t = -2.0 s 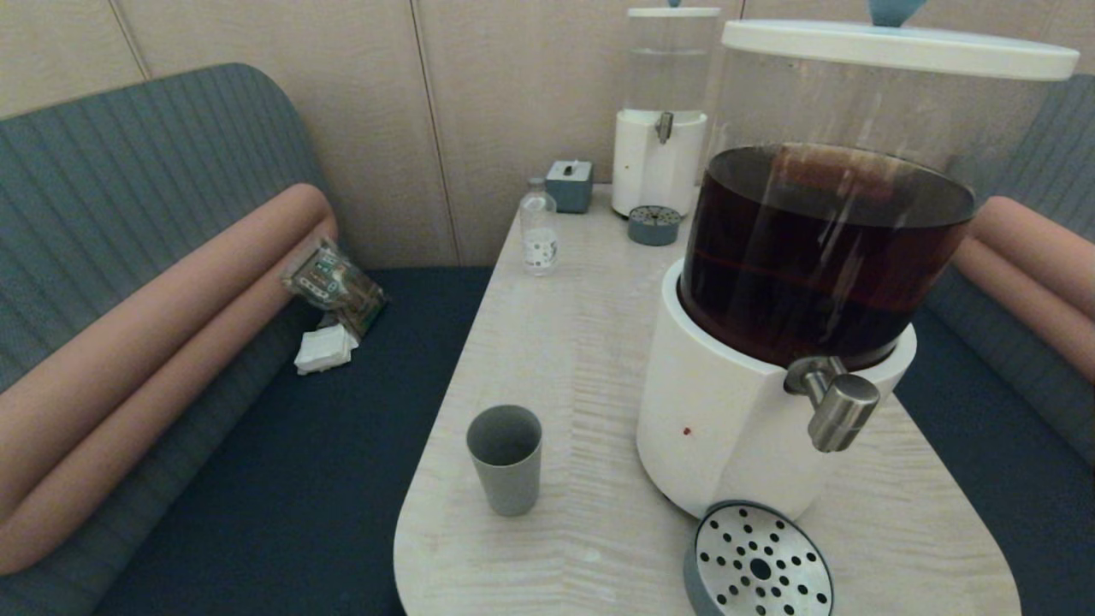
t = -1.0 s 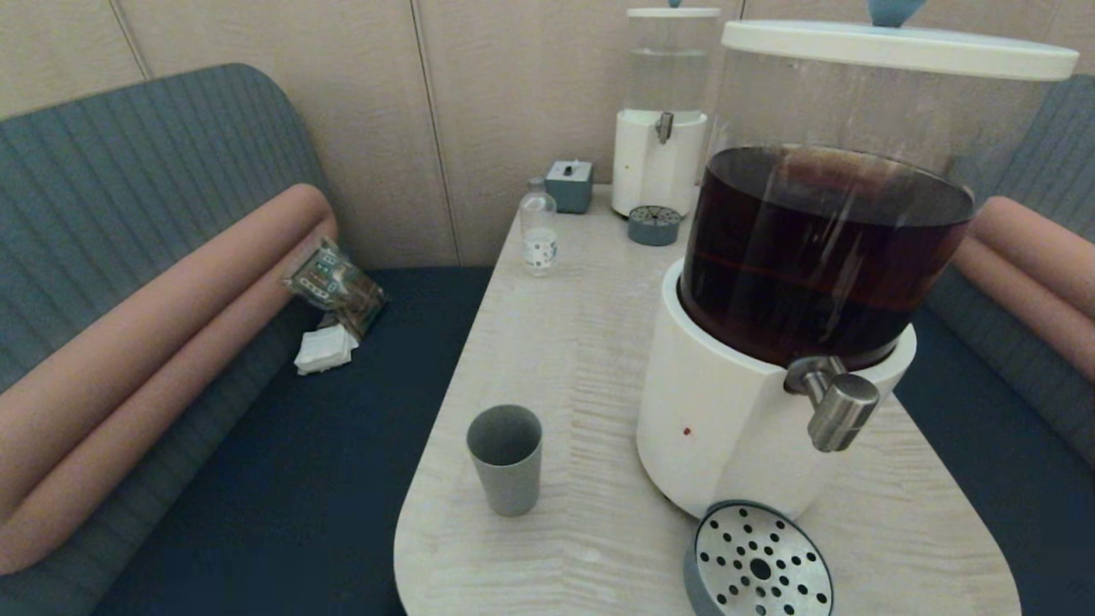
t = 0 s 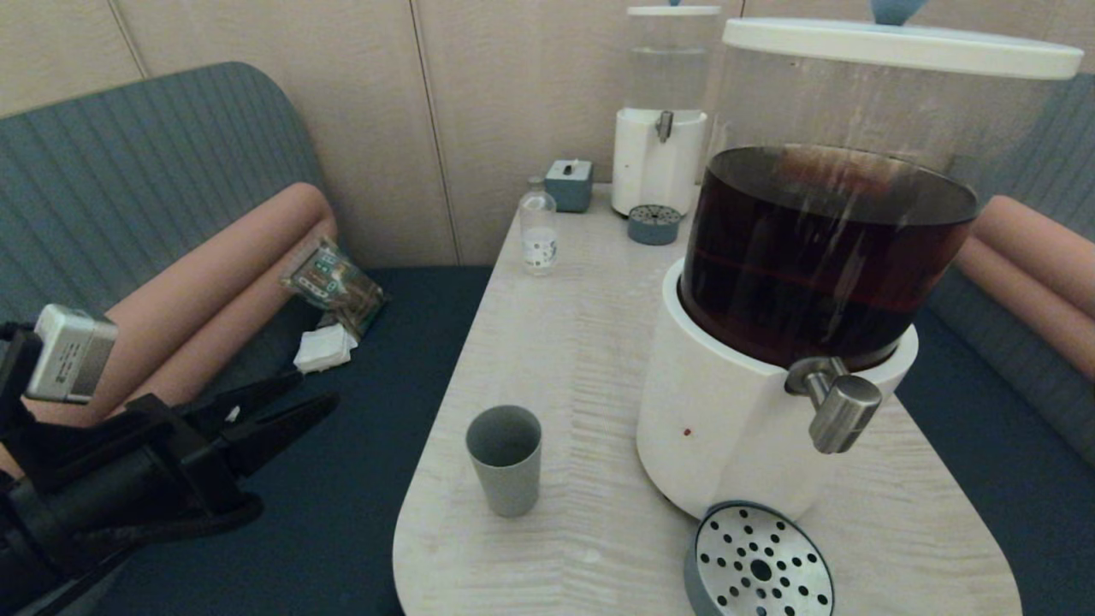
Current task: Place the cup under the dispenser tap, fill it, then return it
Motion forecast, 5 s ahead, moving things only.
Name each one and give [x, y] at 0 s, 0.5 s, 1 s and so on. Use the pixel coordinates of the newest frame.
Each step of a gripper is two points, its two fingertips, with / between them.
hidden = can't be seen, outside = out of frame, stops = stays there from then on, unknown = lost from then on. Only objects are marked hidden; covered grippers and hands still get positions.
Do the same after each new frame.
gray cup: [505, 459] [505, 459] [505, 459] [505, 459] [505, 459] [505, 459] [505, 459] [505, 459] [504, 459] [501, 460] [540, 456]
robot's left gripper: [295, 372]/[326, 387] [309, 439]/[355, 469] [341, 439]/[387, 514] [387, 432]/[420, 501] [416, 429]/[439, 496] [451, 417]/[472, 481] [482, 418]/[502, 484] [506, 420]/[525, 487] [526, 420]/[547, 483] [526, 430]/[541, 471] [572, 416]/[591, 471]

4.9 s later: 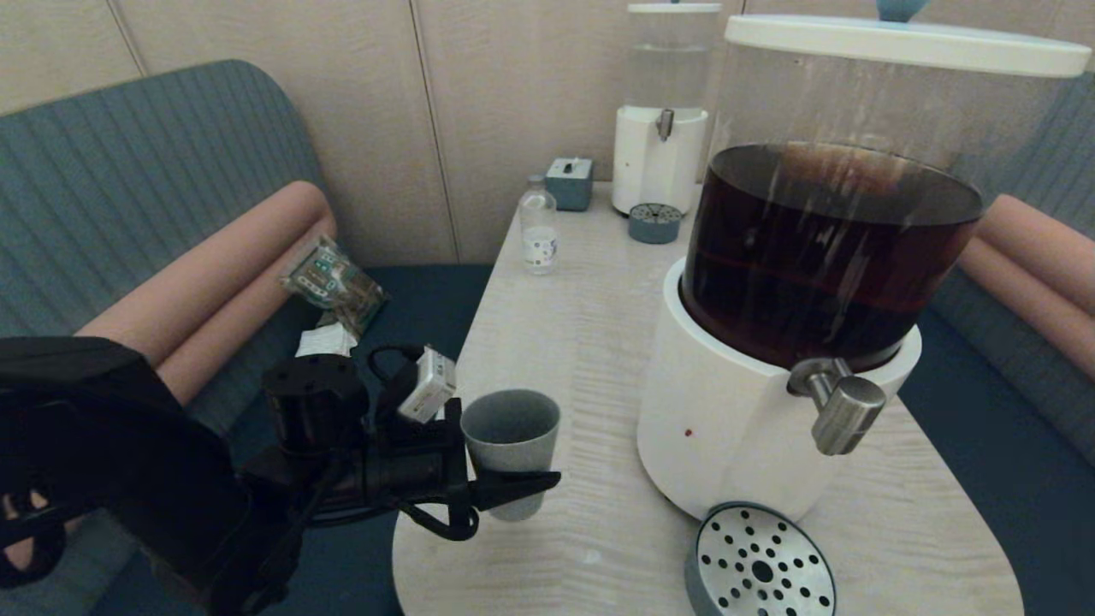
gray cup: [510, 452] [624, 467] [702, 496] [742, 509] [764, 512] [772, 517] [774, 516] [776, 515] [780, 517] [784, 521] [776, 511]
metal dispenser tap: [835, 402] [835, 402] [835, 402] [835, 402] [835, 402] [835, 402] [835, 402] [835, 402] [833, 400] [831, 396] [811, 389]
robot's left gripper: [540, 418]/[556, 467] [668, 419]/[704, 489] [722, 452]/[763, 527] [757, 463]/[800, 532] [779, 467]/[822, 534] [782, 473]/[823, 539] [784, 468]/[825, 532] [777, 467]/[816, 528] [768, 458]/[814, 528] [759, 454]/[812, 533] [727, 454]/[778, 529]

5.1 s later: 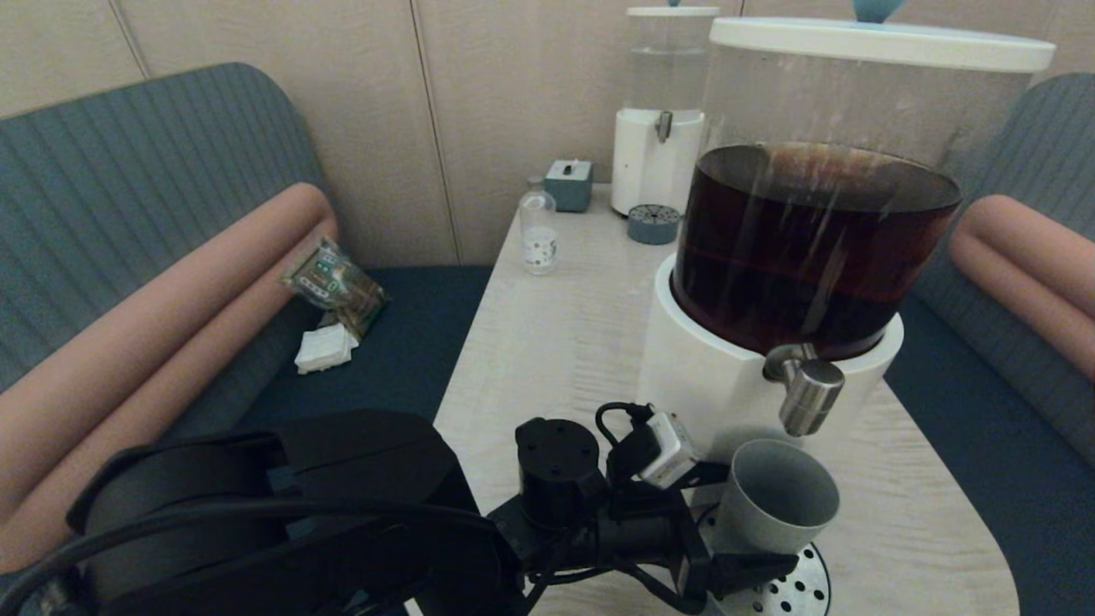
robot's left gripper: [720, 450]/[770, 524] [708, 448]/[758, 523] [688, 471]/[741, 556] [669, 496]/[724, 599] [663, 526]/outside [624, 526]/[654, 583] [402, 352]/[404, 352] outside outside outside outside

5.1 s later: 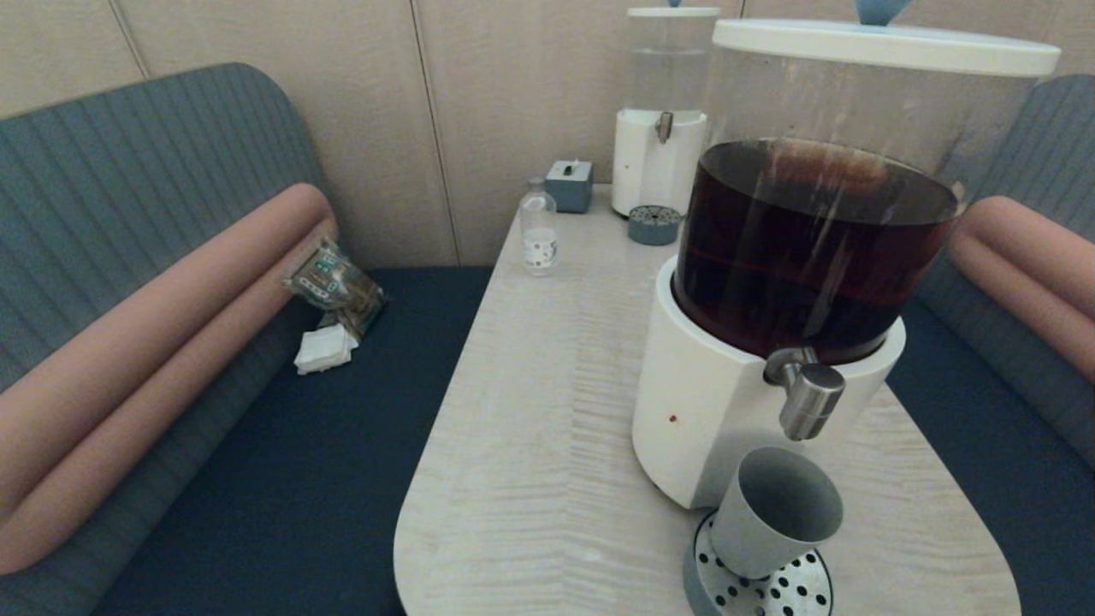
robot's right gripper: outside outside outside [1004, 439]/[1006, 437] outside [1003, 271]/[1004, 270] [937, 300]/[938, 300] [914, 373]/[915, 372] [898, 395]/[899, 393] [855, 362]/[855, 360] [842, 364]/[843, 363]

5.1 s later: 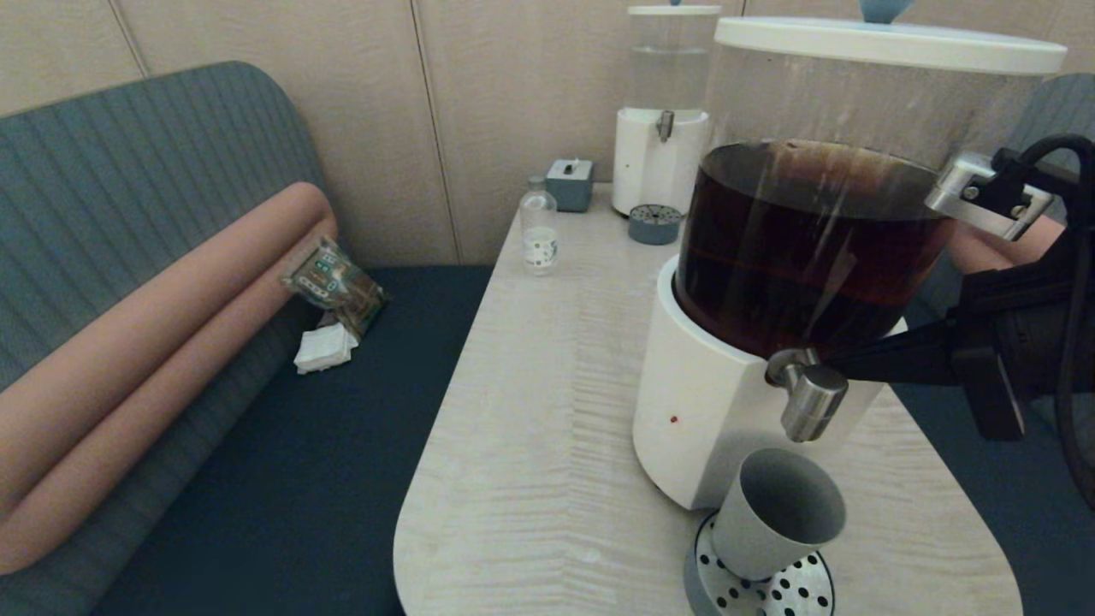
robot's right gripper: [838, 364]/[839, 363] [827, 371]/[828, 370] [818, 353]/[819, 352] [811, 357]/[813, 356] [806, 352]/[806, 351] [798, 350]/[798, 348] [795, 353]/[796, 351] [791, 357]/[792, 355] [795, 356]/[796, 354] [808, 331]/[809, 330] [910, 326]/[911, 324]

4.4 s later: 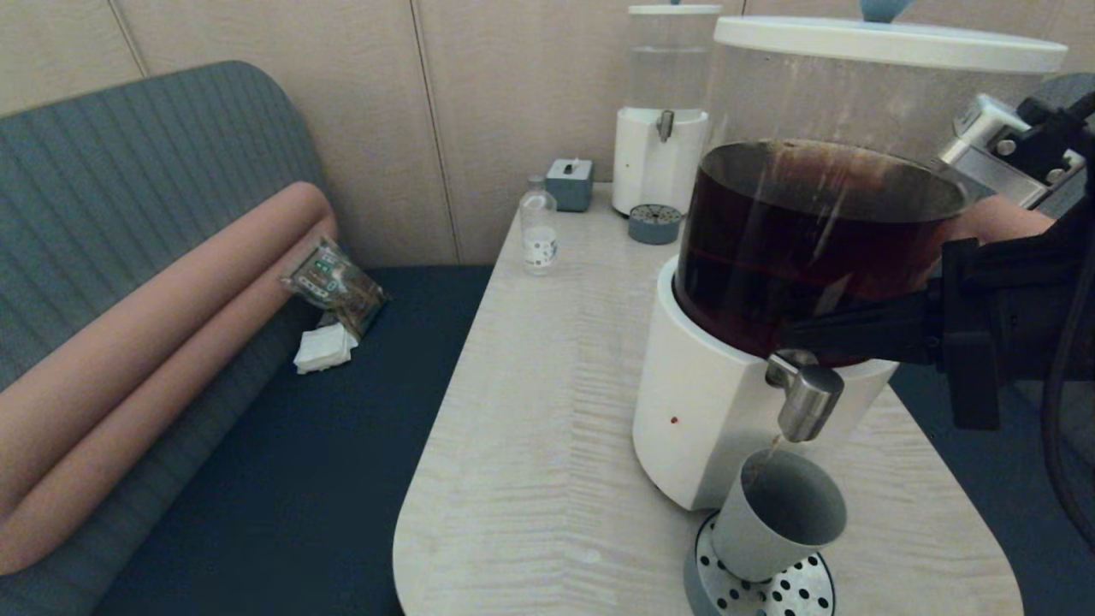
robot's right gripper: [802, 334]/[803, 332] [874, 325]/[875, 323] [1080, 366]/[1081, 364] outside outside outside outside outside outside outside outside

